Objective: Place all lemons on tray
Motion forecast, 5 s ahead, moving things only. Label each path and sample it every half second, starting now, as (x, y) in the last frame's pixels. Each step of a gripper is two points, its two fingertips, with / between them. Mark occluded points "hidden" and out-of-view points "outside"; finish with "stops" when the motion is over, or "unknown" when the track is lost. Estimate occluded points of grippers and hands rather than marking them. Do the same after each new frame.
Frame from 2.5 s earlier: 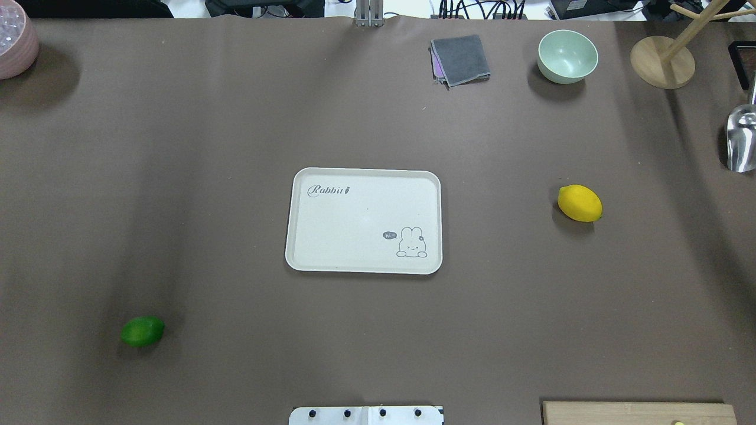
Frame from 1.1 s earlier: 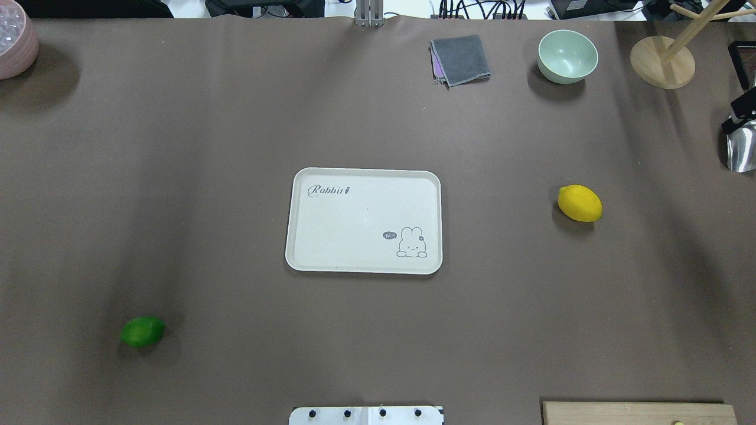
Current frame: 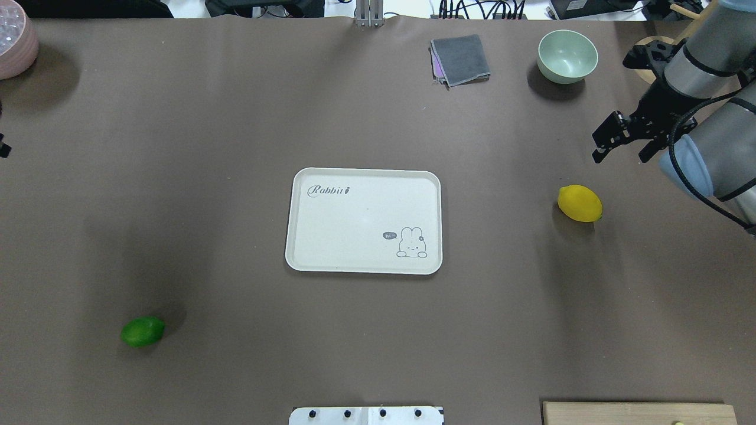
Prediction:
yellow lemon: (580, 203) (580, 203) (580, 203) (580, 203) (580, 203) (580, 203) (580, 203) (582, 202) (585, 195) (570, 183) (533, 165)
robot's left gripper: outside/(11, 154) (61, 167)/(96, 186) (114, 206)/(142, 234) (133, 257)/(154, 292) (107, 272)/(123, 312) (110, 281)/(123, 322) (127, 298)/(136, 341) (139, 304)/(148, 345) (140, 303)/(149, 345) (140, 310)/(147, 345) (140, 316)/(144, 339)
robot's right gripper: (596, 160)/(639, 159) (579, 171)/(613, 161) (575, 181)/(604, 166) (572, 193)/(596, 174) (567, 201)/(588, 181) (569, 204)/(589, 183) (566, 209)/(586, 187) (567, 210)/(585, 190) (573, 203)/(587, 188) (554, 184)/(577, 180) (520, 162)/(544, 163)

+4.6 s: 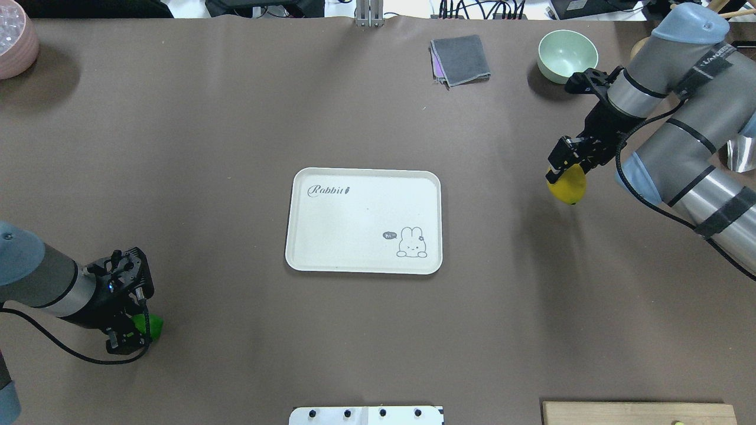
yellow lemon: (567, 182) (529, 163) (496, 171) (463, 183) (431, 194) (419, 204) (415, 206) stops
green lemon: (143, 327) (138, 320) (180, 294) (229, 267) (277, 239) (304, 224) (319, 213) (323, 214) stops
robot's left gripper: (141, 312)/(147, 343) (139, 315)/(143, 337) (163, 289)/(174, 305) (238, 254)/(258, 263) (274, 236)/(296, 242) (299, 222)/(320, 227) (311, 209)/(334, 212) (283, 185)/(324, 186) (177, 148)/(226, 150) (31, 123)/(89, 130) outside
robot's right gripper: (551, 181)/(574, 178) (514, 159)/(538, 160) (472, 162)/(495, 161) (432, 186)/(455, 183) (413, 193)/(438, 192) (404, 203)/(430, 202) (403, 201)/(429, 199) (402, 190)/(436, 187) (432, 156)/(466, 156) (496, 147)/(528, 150) (550, 182)/(582, 180)

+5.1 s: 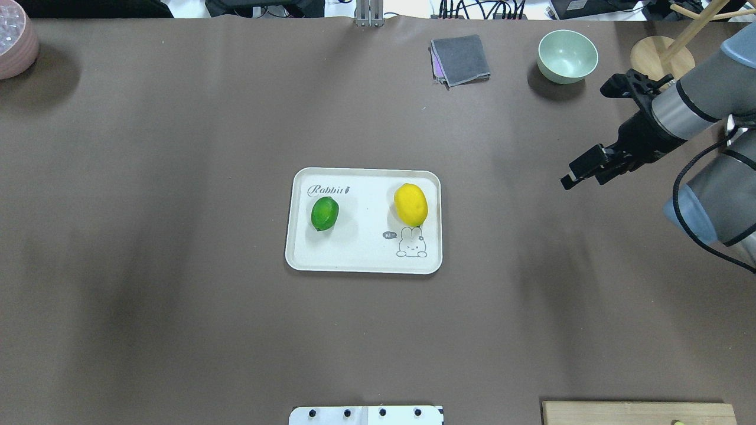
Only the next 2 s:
robot's right gripper: (566, 184)/(598, 180) (653, 176)/(693, 172) (745, 164)/outside outside outside

